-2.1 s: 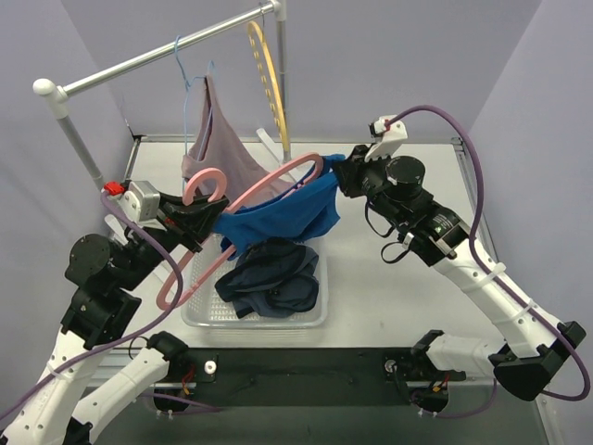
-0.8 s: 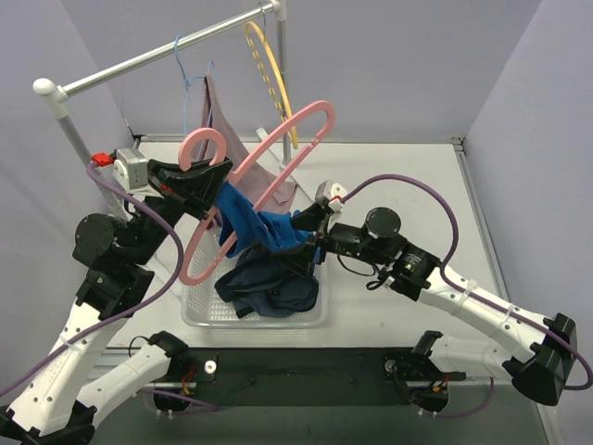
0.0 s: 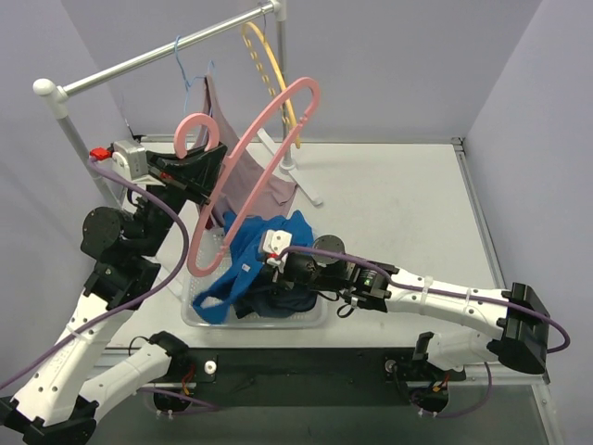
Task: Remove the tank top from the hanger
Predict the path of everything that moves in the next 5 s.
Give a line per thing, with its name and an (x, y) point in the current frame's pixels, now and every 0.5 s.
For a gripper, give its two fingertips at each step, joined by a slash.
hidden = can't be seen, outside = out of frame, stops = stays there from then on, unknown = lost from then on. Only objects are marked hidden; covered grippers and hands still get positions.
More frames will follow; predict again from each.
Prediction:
blue tank top: (254, 261) (263, 257) (308, 217) (303, 197) (266, 225) (245, 261) (245, 266) stops
pink plastic hanger: (245, 171) (214, 193) (197, 266) (200, 324) (206, 344) (209, 352) (209, 353) (213, 347) (216, 341) (221, 335) (225, 330)
robot's left gripper: (219, 142)/(223, 144) (191, 156)/(195, 158) (159, 258)/(162, 262) (177, 322)/(179, 328) (182, 341)/(183, 348) (182, 348)/(183, 355) (185, 348)/(185, 355) (194, 339)/(195, 345) (211, 325)/(212, 331) (221, 318)/(222, 323) (225, 311)/(225, 316)
robot's right gripper: (252, 266)/(252, 264) (270, 250)/(271, 249) (319, 175)/(320, 174) (300, 110)/(301, 108) (238, 145)/(239, 144) (249, 236)/(250, 236) (260, 269)/(261, 269) (260, 268)/(281, 256) (289, 273)/(307, 251) (308, 333)/(305, 306) (311, 325)/(311, 324)

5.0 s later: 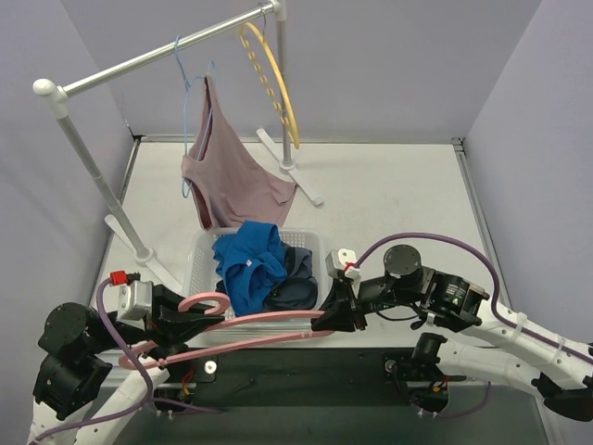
pink plastic hanger: (225, 330) (243, 303) (277, 259) (280, 184) (261, 90) (251, 73) (244, 85) stops
robot's left gripper: (225, 311)/(225, 316) (215, 276)/(228, 318) (185, 249)/(214, 278) (187, 257)/(218, 278) (188, 260)/(218, 281) (188, 260)/(218, 282) (173, 249)/(204, 263) (155, 184)/(192, 191) (197, 127)/(220, 131) (190, 118)/(215, 122) (184, 121)/(205, 123)
robot's right gripper: (311, 325)/(311, 324) (326, 312)/(326, 310) (349, 281)/(350, 279) (330, 222)/(332, 221) (301, 145)/(302, 144) (282, 125)/(283, 124) (267, 150)/(301, 135) (305, 232)/(336, 213) (330, 253)/(357, 236) stops

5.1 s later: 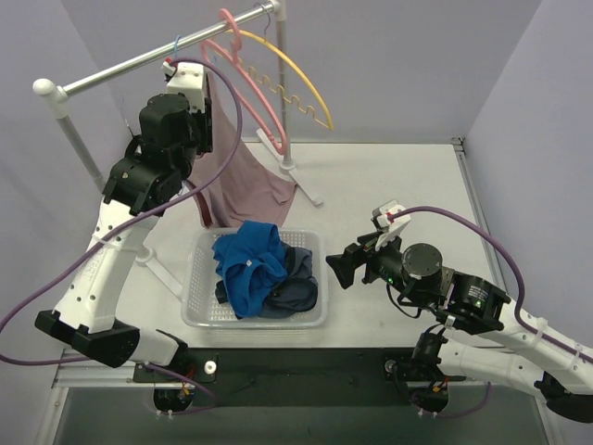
mauve tank top: (231, 172) (231, 172) (231, 172) (231, 171) (231, 170) (231, 168) (216, 177) (207, 190) (222, 209) (230, 219) (235, 209)
light blue wire hanger: (195, 119) (195, 119) (195, 119) (196, 116) (198, 113) (198, 110) (187, 124) (180, 149) (205, 188) (212, 198) (213, 199)
robot's left gripper: (184, 122)/(204, 124) (187, 128)/(208, 132) (179, 128)/(203, 132) (176, 136)/(199, 140) (189, 140)/(190, 140) (181, 136)/(182, 137) (169, 147)/(170, 147) (158, 171)/(159, 171) (179, 217)/(180, 217) (191, 233)/(192, 233) (192, 234)/(193, 235)
robot's right gripper: (328, 257)/(356, 240) (329, 257)/(357, 240) (326, 258)/(354, 241) (324, 259)/(352, 241) (326, 258)/(354, 241) (324, 258)/(352, 241) (319, 260)/(347, 242) (303, 259)/(328, 239) (255, 186)/(279, 174) (248, 165)/(268, 158) (273, 151)/(274, 151)

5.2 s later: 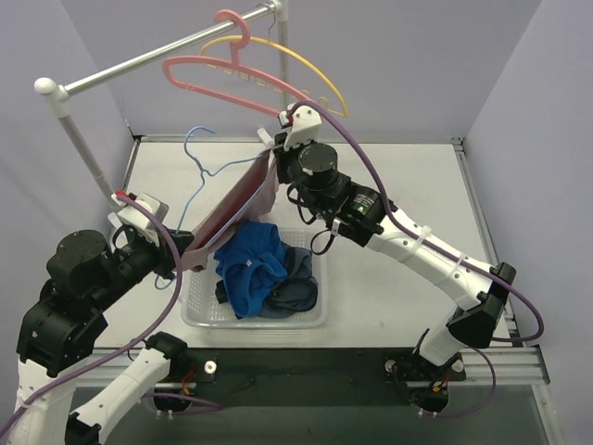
blue tank top: (249, 265) (249, 265) (249, 266) (249, 268) (249, 271) (249, 272) (249, 277) stops
mauve tank top: (237, 206) (242, 203) (240, 215) (236, 238) (234, 244) (235, 246) (231, 251) (232, 251) (232, 252) (231, 258) (237, 258)
light blue wire hanger: (213, 199) (210, 200) (209, 192) (206, 180) (207, 161) (206, 154) (204, 155) (214, 161) (219, 155) (222, 151) (189, 143)
robot's left gripper: (192, 235)/(193, 235) (182, 237)/(183, 238) (175, 235)/(176, 236) (176, 227)/(177, 227) (180, 209)/(181, 210) (185, 202)/(186, 202) (185, 191)/(185, 191) (193, 201)/(193, 201) (195, 201)/(197, 202) (199, 194)/(200, 194) (172, 186)/(173, 186)
robot's right gripper: (278, 145)/(279, 145) (300, 126)/(301, 125) (289, 146)/(290, 146) (277, 188)/(291, 178) (222, 245)/(233, 212) (190, 251)/(190, 250) (195, 283)/(195, 283) (205, 287)/(205, 286) (207, 283)/(207, 283) (212, 292)/(212, 291) (212, 285)/(212, 285)

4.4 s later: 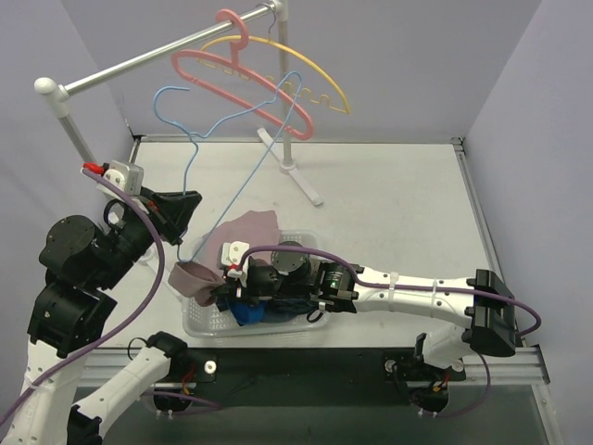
mauve tank top: (231, 258) (237, 260) (240, 239) (243, 218) (213, 214) (240, 231) (257, 282) (259, 290) stops
light blue wire hanger: (225, 152) (193, 143) (156, 142) (120, 142) (110, 146) (109, 156) (116, 166) (129, 174) (144, 182) (149, 169) (148, 142)
robot's left gripper: (199, 194)/(200, 194) (175, 186)/(176, 186) (122, 192)/(122, 192) (117, 198)/(117, 198) (110, 202)/(111, 202) (107, 211)/(107, 211) (111, 215)/(111, 215) (128, 221)/(129, 221) (134, 218)/(134, 218) (140, 196)/(141, 196) (138, 154)/(138, 154)
robot's right gripper: (211, 292)/(212, 291) (213, 288)/(213, 287) (211, 212)/(211, 211) (211, 158)/(211, 157) (198, 148)/(198, 147) (208, 135)/(209, 134) (261, 261)/(262, 261) (261, 274)/(276, 264) (259, 266)/(270, 259) (255, 289)/(272, 278) (261, 283)/(286, 265)

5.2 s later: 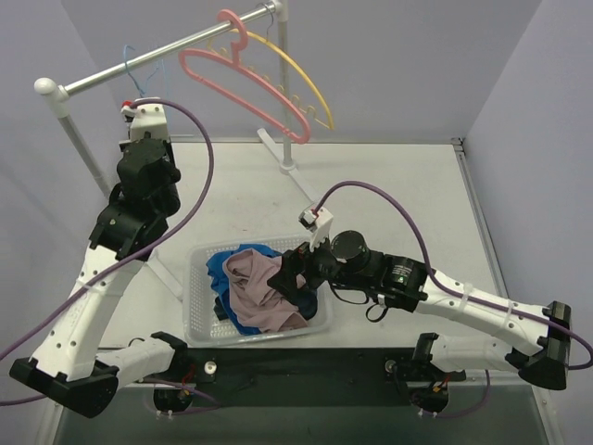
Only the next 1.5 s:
light blue wire hanger: (148, 130) (165, 125) stops
robot's left gripper: (148, 146)/(148, 146) (156, 142)/(171, 141) (146, 176)/(188, 181) (195, 232)/(224, 253)
robot's right gripper: (269, 281)/(293, 261) (273, 281)/(298, 261) (297, 264)/(328, 251) (340, 248)/(373, 242)

